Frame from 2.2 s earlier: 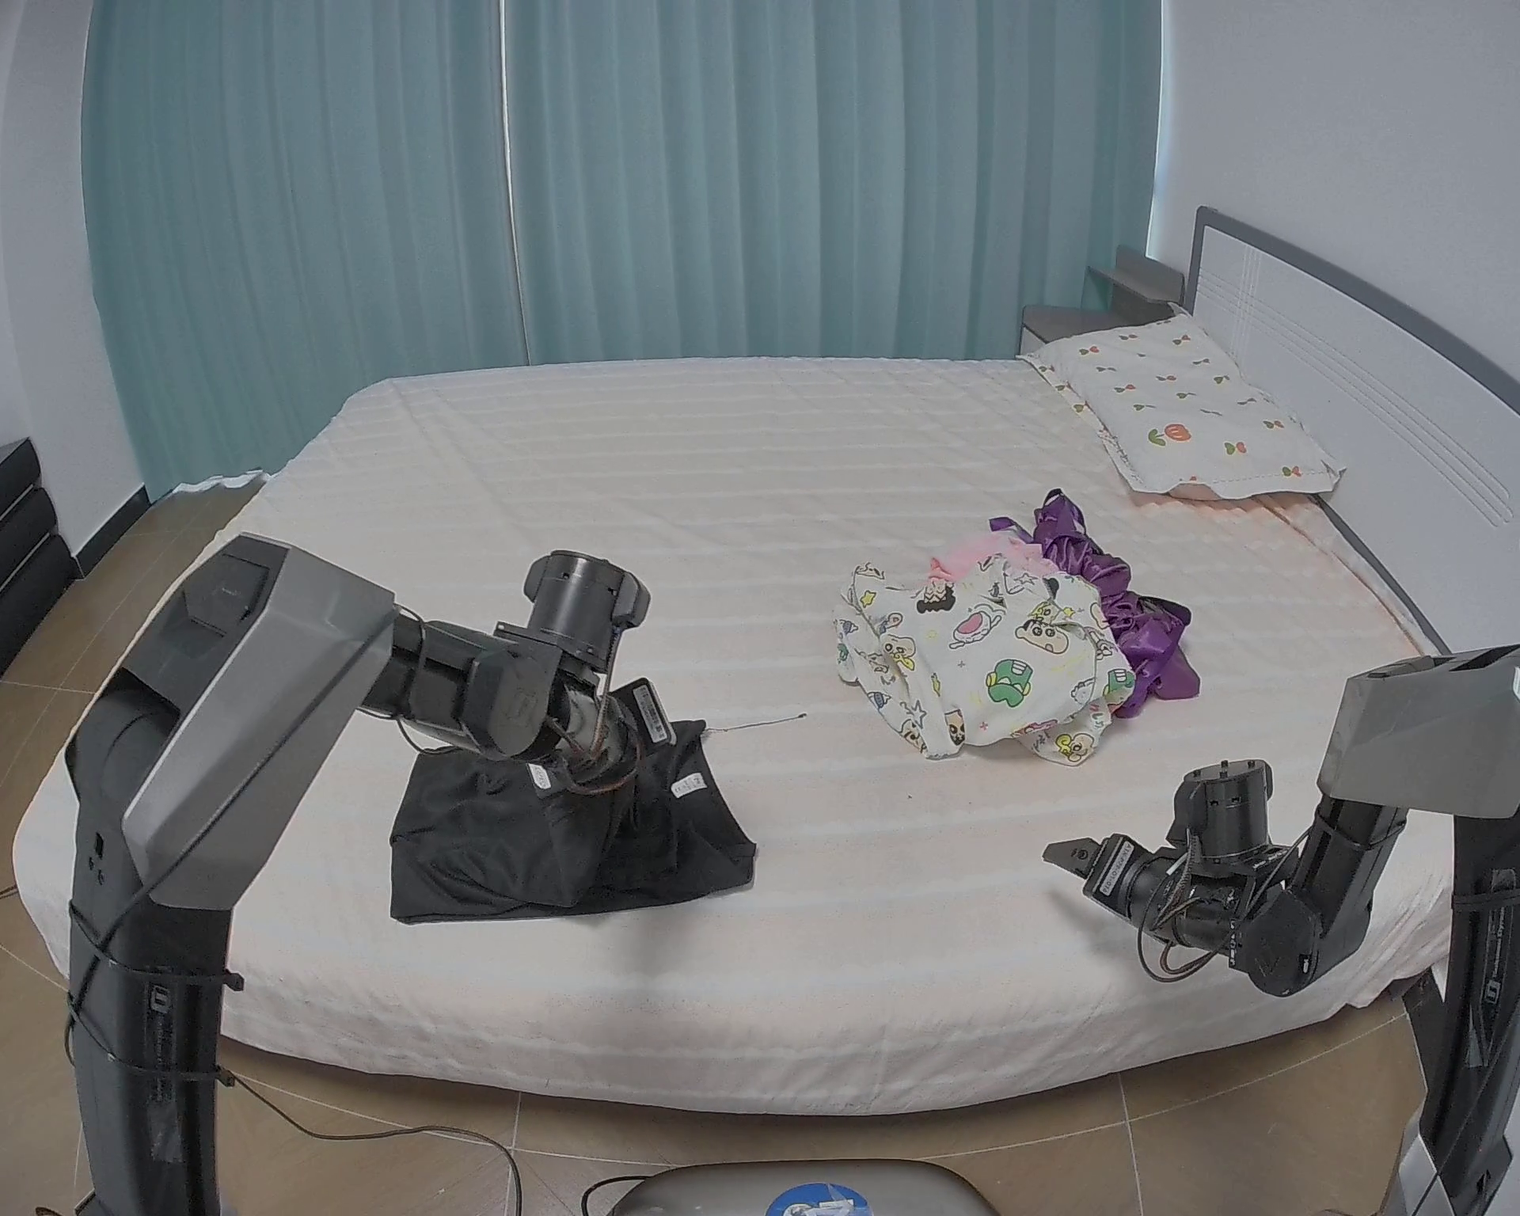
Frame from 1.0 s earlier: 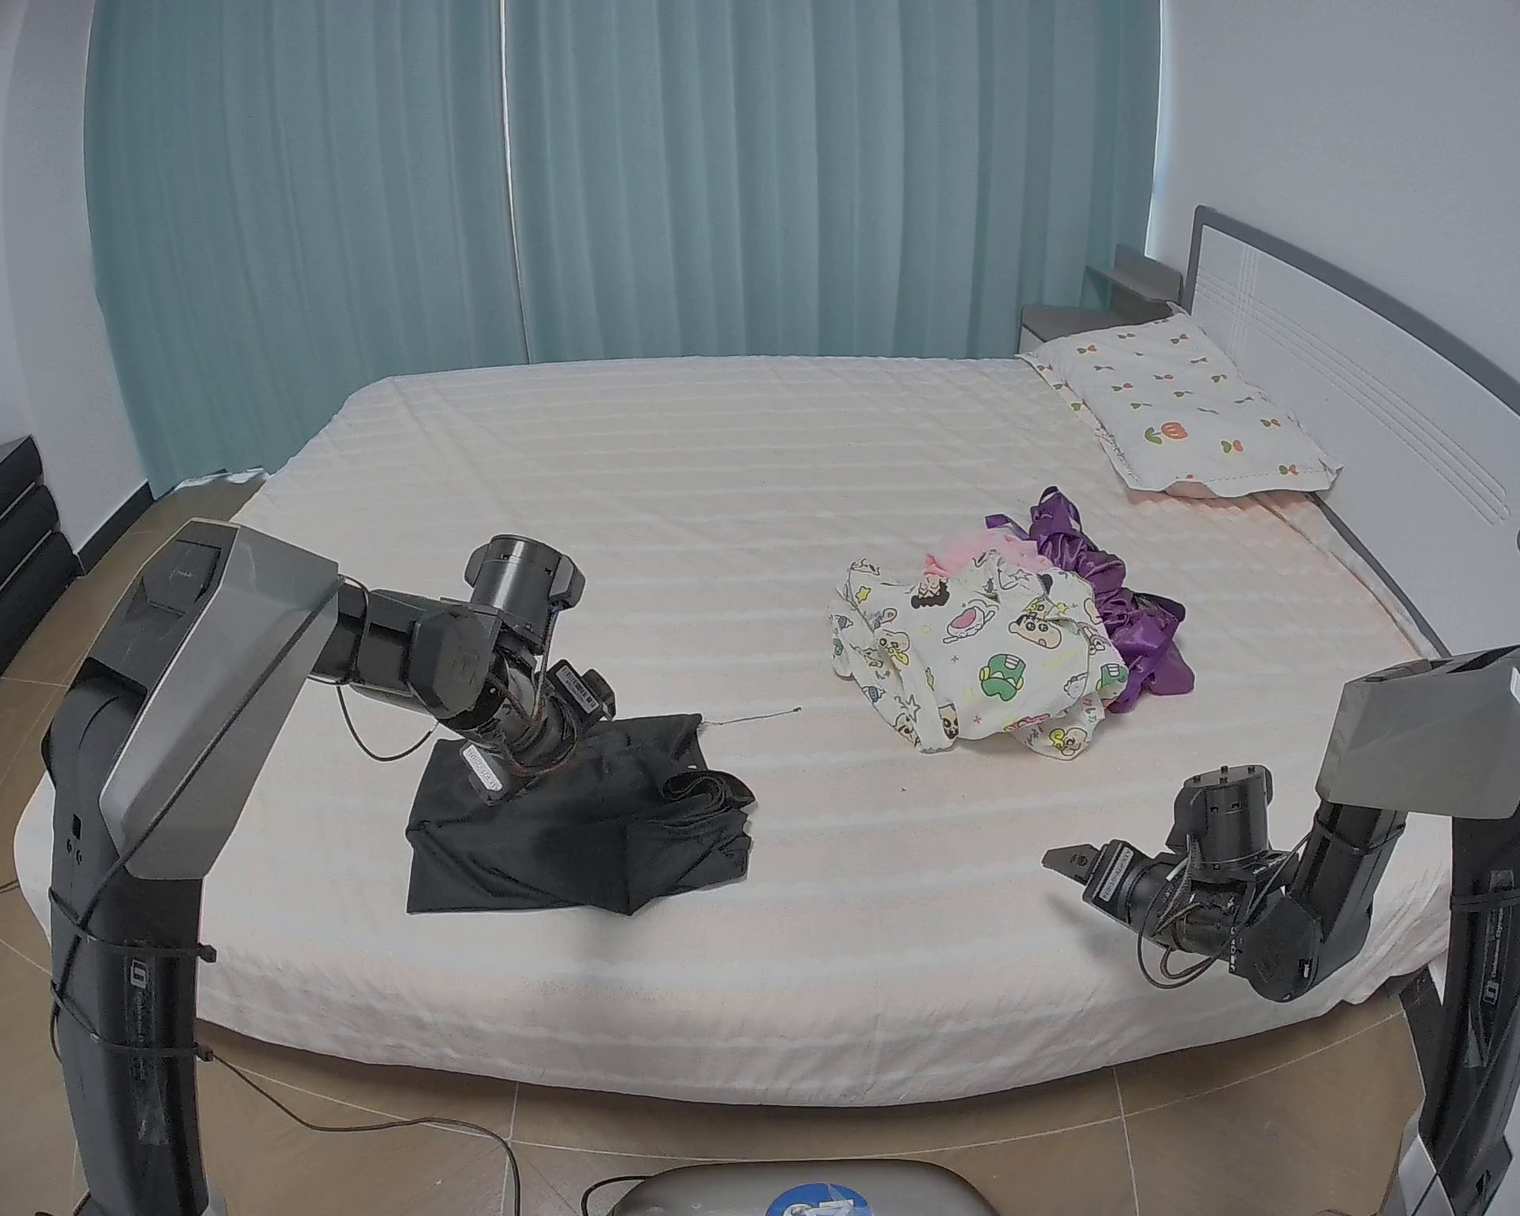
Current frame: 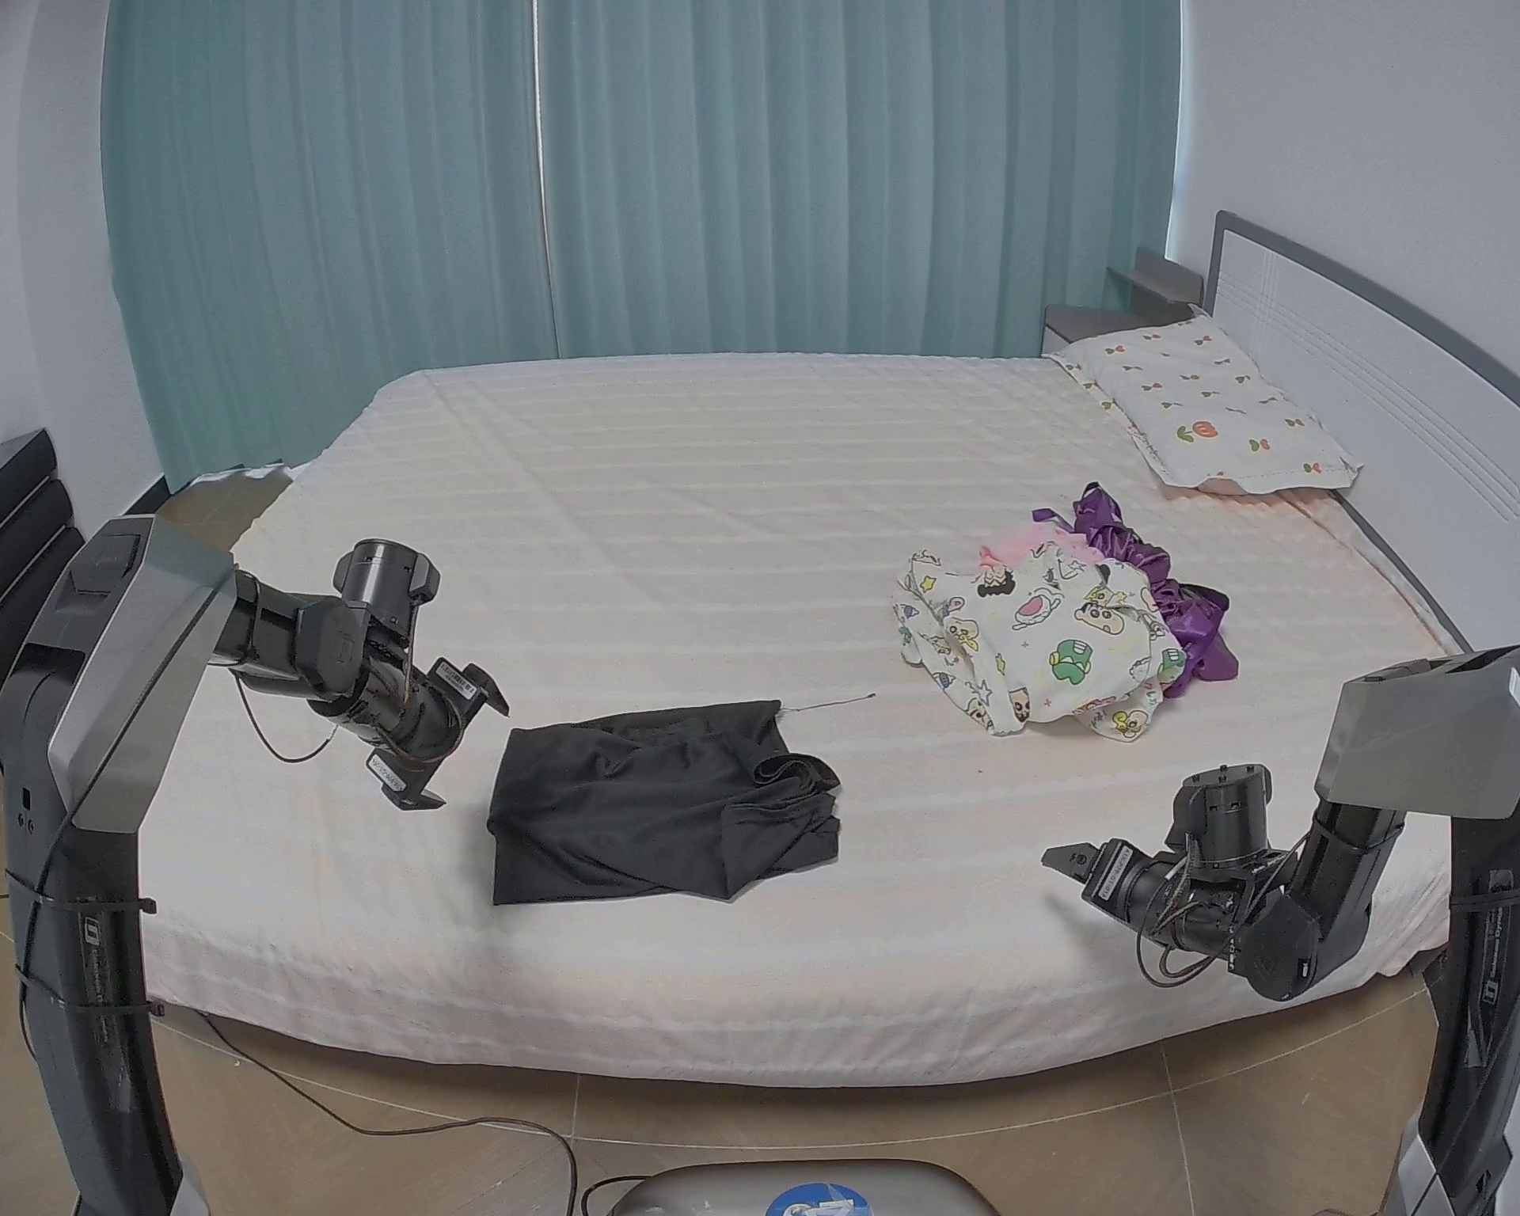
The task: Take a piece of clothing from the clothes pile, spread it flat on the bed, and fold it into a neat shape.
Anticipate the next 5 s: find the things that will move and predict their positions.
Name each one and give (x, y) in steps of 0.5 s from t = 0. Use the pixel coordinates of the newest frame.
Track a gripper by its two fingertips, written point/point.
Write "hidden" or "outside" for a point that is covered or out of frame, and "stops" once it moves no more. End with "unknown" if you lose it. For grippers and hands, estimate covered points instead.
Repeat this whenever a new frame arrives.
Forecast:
black garment: (658, 805) (743, 811) (764, 854) (765, 918) (765, 935) stops
robot's left gripper: (440, 799)/(501, 714) (430, 819)/(485, 727) (451, 837)/(498, 736) (457, 848)/(502, 747) (457, 868)/(501, 768) stops
robot's right gripper: (1050, 850)/(1122, 896) (1037, 853)/(1110, 897) (1017, 840)/(1091, 883) (905, 791)/(990, 832) (858, 848)/(945, 889) (851, 860)/(941, 900) (839, 874)/(929, 916) (834, 861)/(908, 899) (884, 841)/(889, 844) (917, 788)/(921, 792) (900, 759)/(971, 823)

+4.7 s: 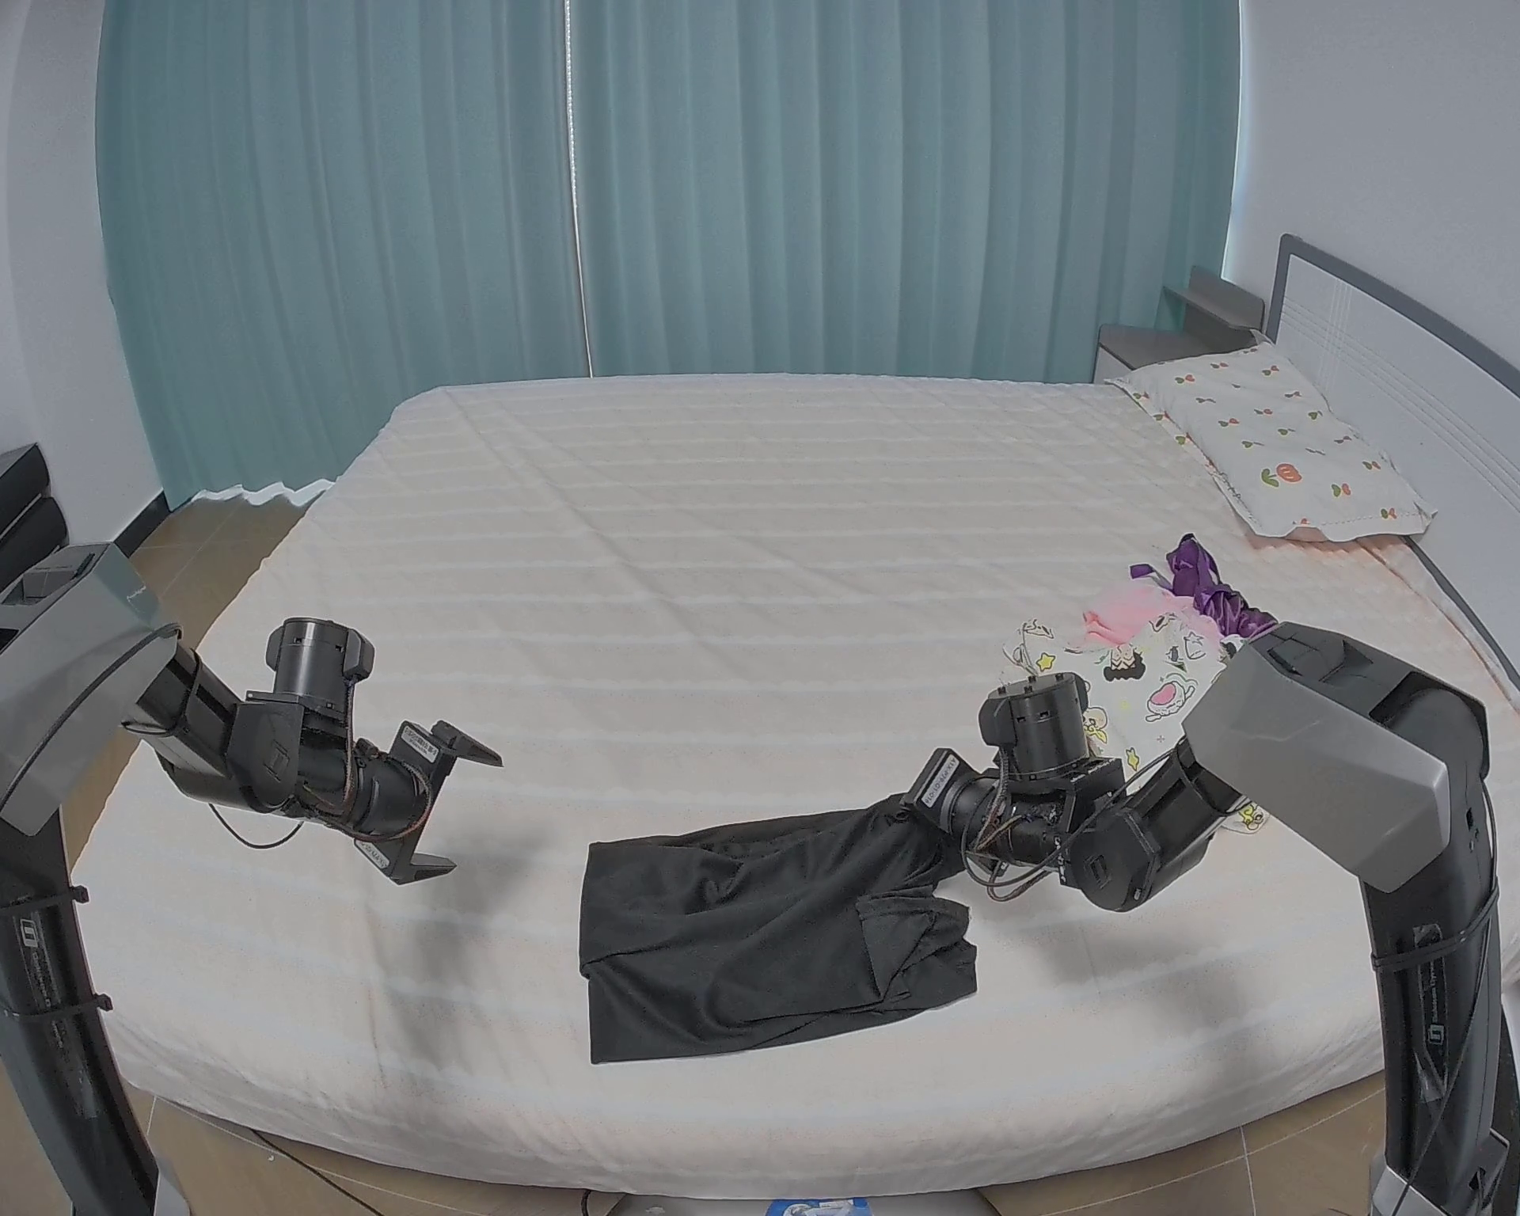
robot's right gripper: (911, 789)/(924, 800) (904, 777)/(982, 833) (847, 868)/(949, 869) (889, 908)/(995, 899) (940, 931)/(1046, 920) (972, 943)/(1080, 930) (928, 848)/(1031, 863) (869, 776)/(954, 824) (868, 758)/(947, 808) (935, 779)/(939, 782) (957, 764)/(961, 767)

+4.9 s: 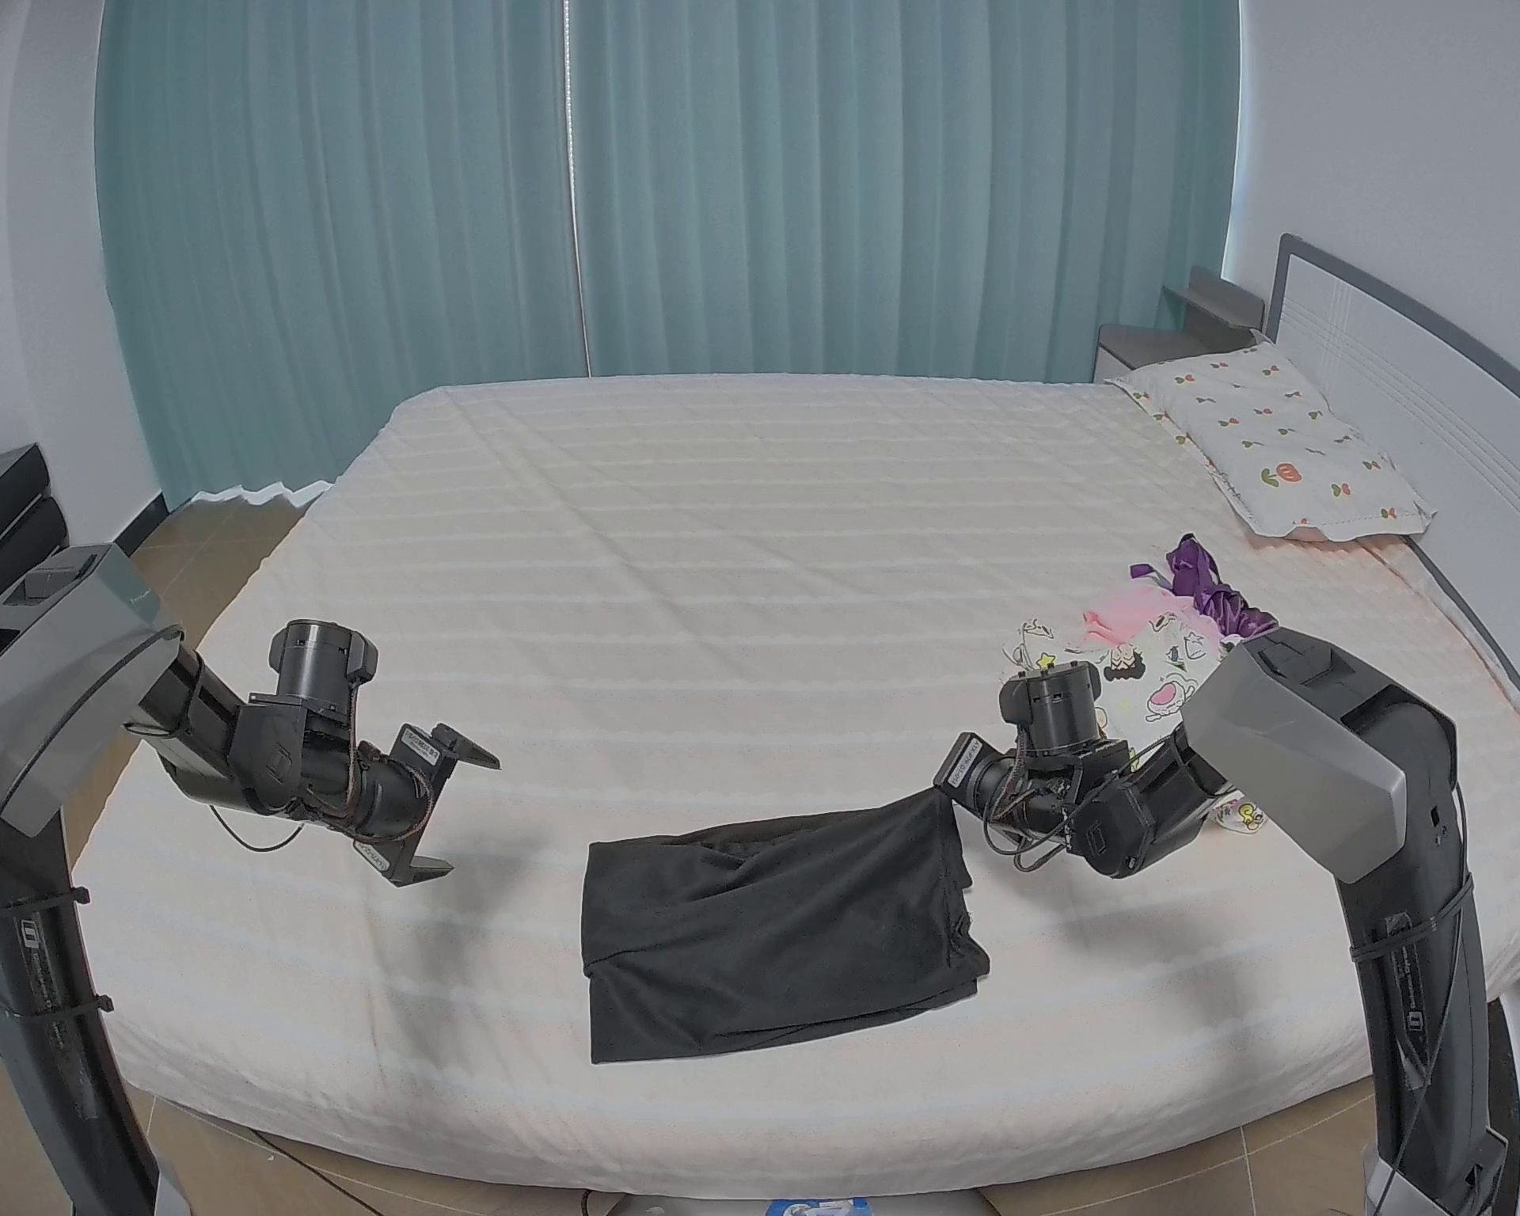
black garment: (779, 929) (782, 930) (784, 931) (784, 910) (782, 897) (781, 895) (789, 895) (800, 900) (800, 900) (800, 914) (800, 922)
robot's right gripper: (951, 768)/(955, 771) (967, 768)/(971, 771) (946, 781)/(1018, 832) (943, 871)/(1019, 898) (922, 874)/(999, 899) (969, 923)/(974, 924) (999, 920)/(1003, 920) (1017, 937)/(1024, 937) (947, 807)/(1021, 847) (926, 774)/(996, 822) (922, 781)/(991, 827)

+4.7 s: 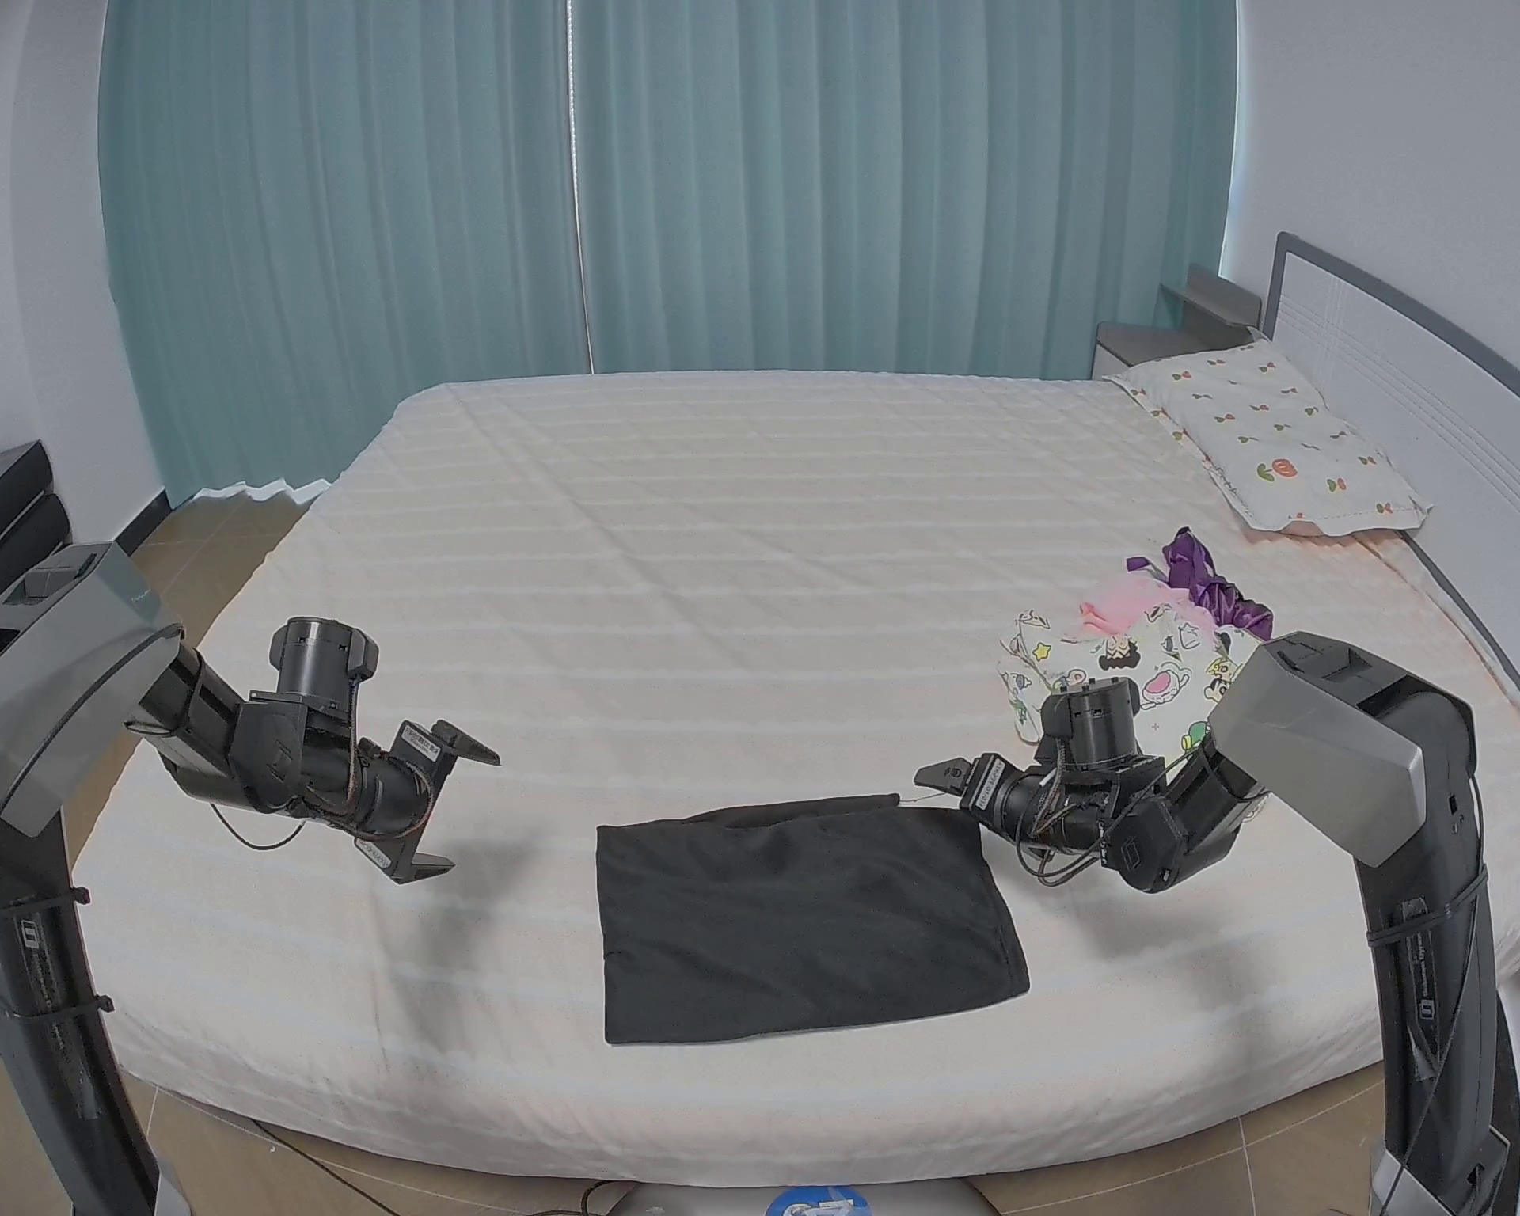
black garment: (800, 919) (800, 925) (800, 930) (802, 931) (803, 931) (803, 931) (802, 924) (801, 898) (748, 895) (713, 903) (705, 905)
robot's left gripper: (453, 860)/(497, 761) (453, 860)/(497, 761) (453, 860)/(497, 761) (453, 859)/(497, 761) (453, 860)/(497, 761) (459, 864)/(505, 767) (461, 866)/(508, 770) (465, 869)/(514, 773) (481, 880)/(543, 796) (480, 862)/(559, 813) (499, 911)/(587, 877)
robot's right gripper: (924, 771)/(993, 817) (930, 787)/(982, 824) (957, 799)/(961, 802) (985, 782)/(990, 786) (961, 789)/(1033, 830) (962, 819)/(1038, 850) (963, 822)/(1039, 854) (965, 803)/(1039, 841) (966, 801)/(1039, 839) (958, 808)/(1032, 845) (946, 819)/(1021, 854)

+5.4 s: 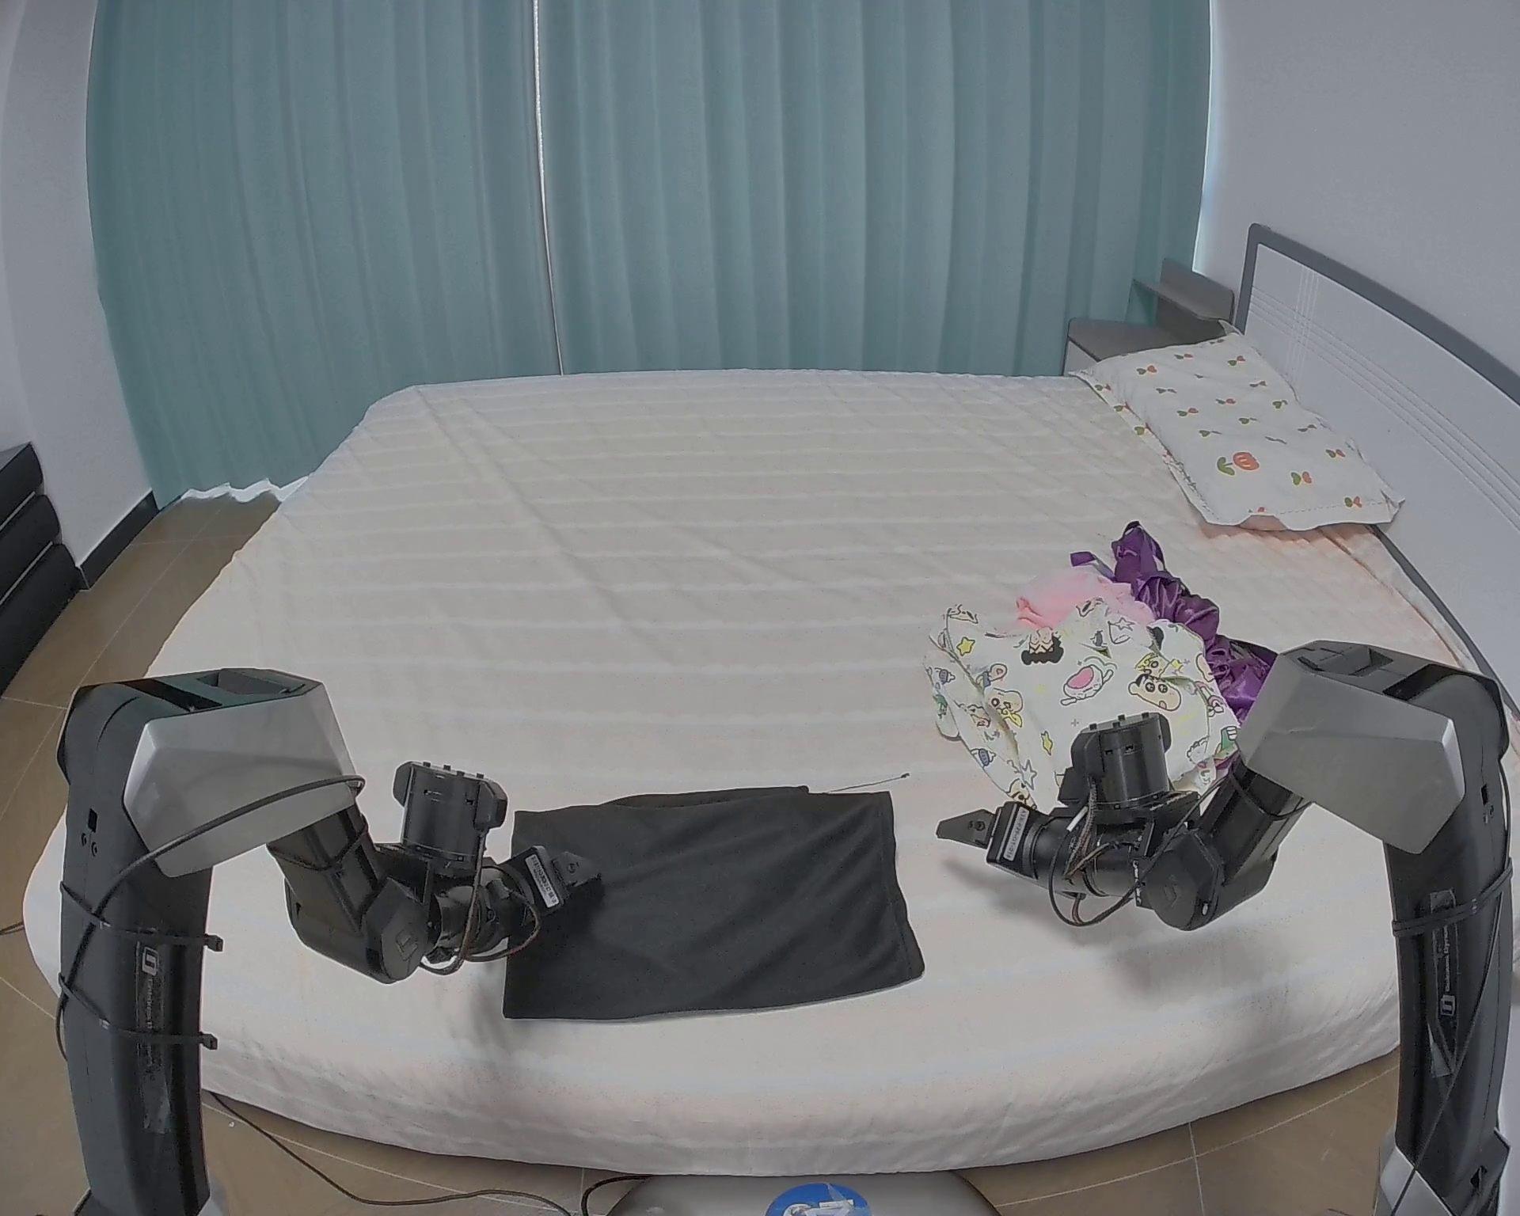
robot's left gripper: (514, 913)/(597, 870) (529, 896)/(611, 855) (555, 895)/(590, 879) (563, 889)/(569, 887) (551, 888)/(556, 885) (535, 871)/(540, 868) (527, 864)/(532, 861) (523, 874)/(540, 863) (485, 895)/(546, 826) (474, 872)/(530, 798) (475, 870)/(530, 796)
robot's right gripper: (944, 822)/(1019, 857) (944, 821)/(1019, 856) (944, 821)/(1018, 857) (947, 824)/(1021, 860) (948, 825)/(1022, 861) (948, 825)/(1023, 861) (948, 826)/(1023, 862) (942, 830)/(1017, 865) (867, 894)/(953, 918) (832, 976)/(911, 982) (882, 1007)/(888, 1007)

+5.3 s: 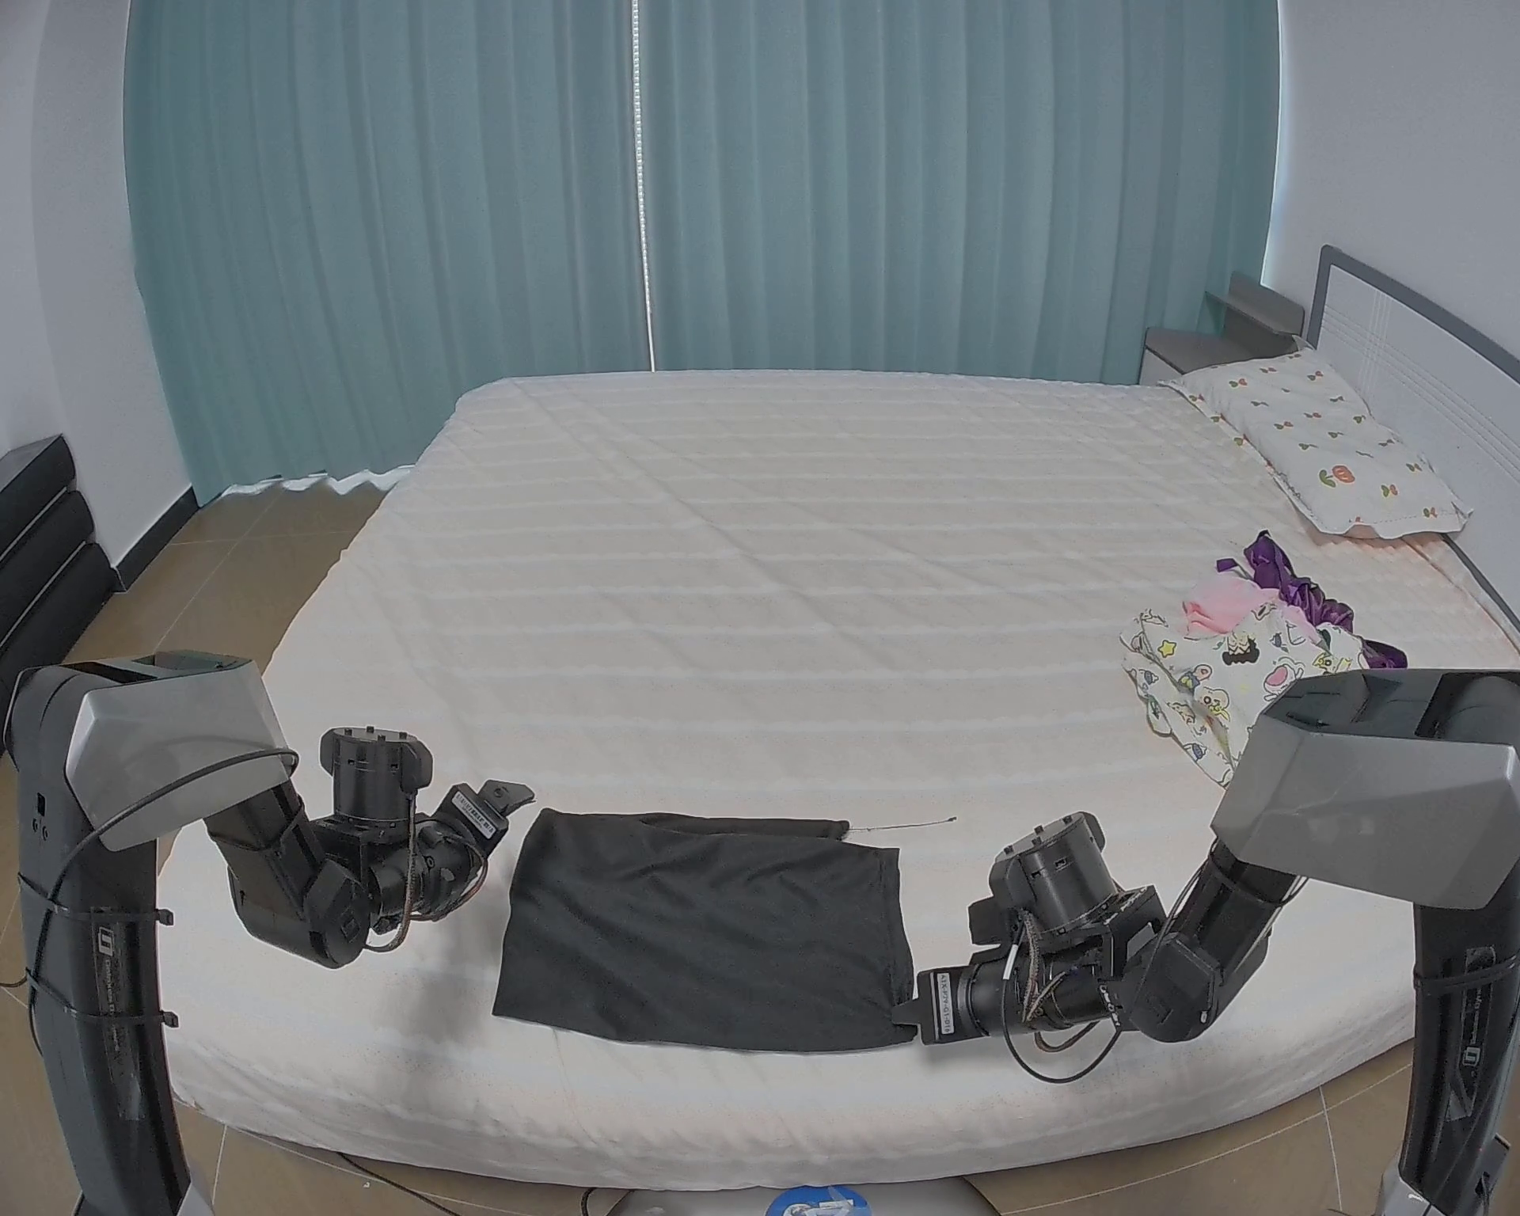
robot's left gripper: (475, 869)/(530, 794) (475, 870)/(530, 795) (474, 871)/(530, 796) (475, 871)/(531, 797) (474, 871)/(531, 797) (474, 872)/(531, 798) (473, 873)/(527, 798) (412, 805)/(467, 718) (278, 778)/(344, 692) (129, 869)/(197, 814) (28, 958)/(106, 964)
robot's right gripper: (895, 1003)/(913, 1001) (832, 864)/(920, 894) (824, 822)/(907, 860) (831, 830)/(902, 862) (887, 817)/(891, 819) (899, 811)/(906, 815) (874, 784)/(952, 834) (949, 667)/(1023, 732) (1104, 639)/(1189, 706) (1342, 780)/(1416, 807) (1440, 952)/(1506, 934)

